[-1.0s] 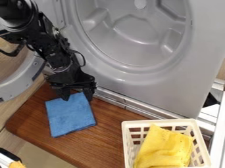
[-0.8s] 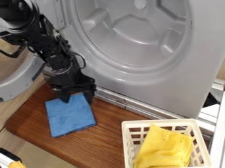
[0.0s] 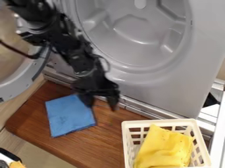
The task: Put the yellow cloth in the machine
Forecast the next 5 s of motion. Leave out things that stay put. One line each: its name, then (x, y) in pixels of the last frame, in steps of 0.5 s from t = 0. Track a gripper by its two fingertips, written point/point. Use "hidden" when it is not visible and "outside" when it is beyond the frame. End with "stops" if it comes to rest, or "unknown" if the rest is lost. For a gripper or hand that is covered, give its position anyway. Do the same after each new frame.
yellow cloth: (164, 149) (164, 149) (164, 149) (164, 152) (164, 154) (164, 156) (167, 153) (168, 145) (156, 135) (132, 104) (126, 73)
white plastic basket: (165, 146) (165, 146) (165, 146) (165, 146) (165, 146) (166, 146) (166, 145) (164, 142) stops
black robot gripper: (90, 107)/(114, 110) (125, 108)/(150, 116) (150, 122)/(176, 135) (154, 135)/(178, 148) (159, 148)/(180, 161) (165, 155)/(176, 162) (169, 153)/(176, 157) (169, 144)/(177, 149) (154, 133)/(161, 137) (130, 102)/(137, 105) (122, 71)/(130, 73)

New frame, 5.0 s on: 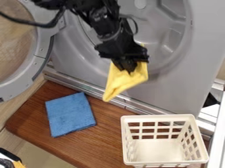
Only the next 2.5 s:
yellow cloth: (126, 73) (131, 53) (134, 46) (135, 49) stops
black robot gripper: (122, 71)/(130, 73) (129, 49)/(136, 50) (133, 43)/(141, 43) (134, 47)/(146, 47) (132, 48)/(153, 50) (131, 48)/(155, 50)

